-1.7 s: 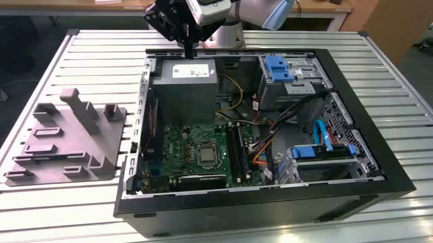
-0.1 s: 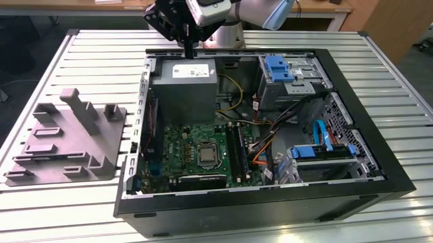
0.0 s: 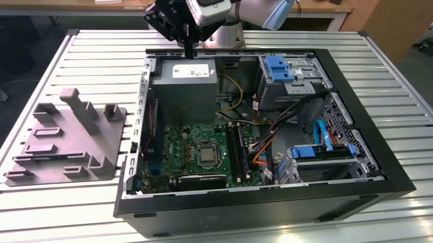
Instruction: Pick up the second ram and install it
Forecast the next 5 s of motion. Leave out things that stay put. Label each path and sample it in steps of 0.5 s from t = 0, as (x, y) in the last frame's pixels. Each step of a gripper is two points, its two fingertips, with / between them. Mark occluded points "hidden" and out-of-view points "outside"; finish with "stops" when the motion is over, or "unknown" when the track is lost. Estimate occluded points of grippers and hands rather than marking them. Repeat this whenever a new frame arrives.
gripper: (191, 59)/(191, 59) (191, 59)/(191, 59) (190, 59)/(190, 59) (187, 59)/(187, 59) (182, 60)/(182, 60) (176, 60)/(176, 60) (170, 60)/(170, 60) (164, 60)/(164, 60) (157, 61)/(157, 61) (148, 62)/(148, 62) (138, 62)/(138, 62)

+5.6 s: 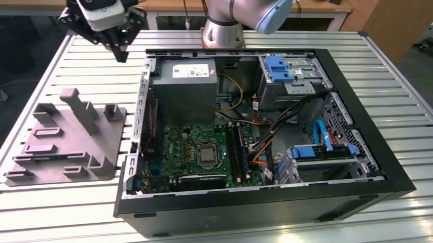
gripper: (125, 63)/(124, 63) (113, 64)/(113, 64) (103, 65)/(103, 65) (96, 66)/(95, 66) (88, 67)/(88, 67) (81, 68)/(81, 68) (76, 69)/(76, 69) (69, 70)/(69, 70) (63, 71)/(63, 71) (58, 74)/(58, 74) (54, 80)/(53, 80)

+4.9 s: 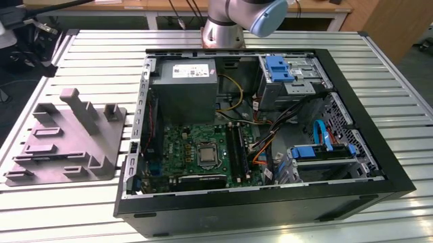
gripper: (54, 78)/(54, 78) (50, 84)/(50, 84) (46, 90)/(46, 90) (42, 96)/(41, 96) (38, 102)/(37, 102) (36, 108)/(36, 108) (37, 112)/(36, 112) (36, 115)/(35, 115) (35, 116)/(35, 116) (36, 120)/(36, 120) (37, 122)/(37, 122)

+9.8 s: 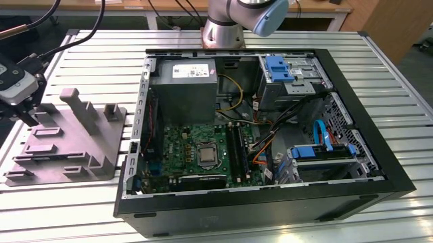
gripper: (38, 126)/(37, 127) (38, 128)/(38, 128) (38, 129)/(38, 129) (39, 130)/(38, 130) (39, 131)/(38, 131) (39, 132)/(39, 132) (39, 133)/(39, 133) (40, 134)/(39, 134) (41, 136)/(40, 136) (42, 138)/(42, 138) (43, 139)/(43, 140)

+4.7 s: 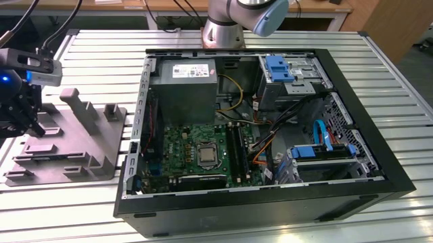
gripper: (42, 138)/(42, 139) (44, 140)/(43, 140) (46, 140)/(46, 141) (47, 141)/(47, 141) (45, 142)/(45, 142) (44, 145)/(44, 145) (43, 150)/(43, 150) (43, 154)/(43, 154) stops

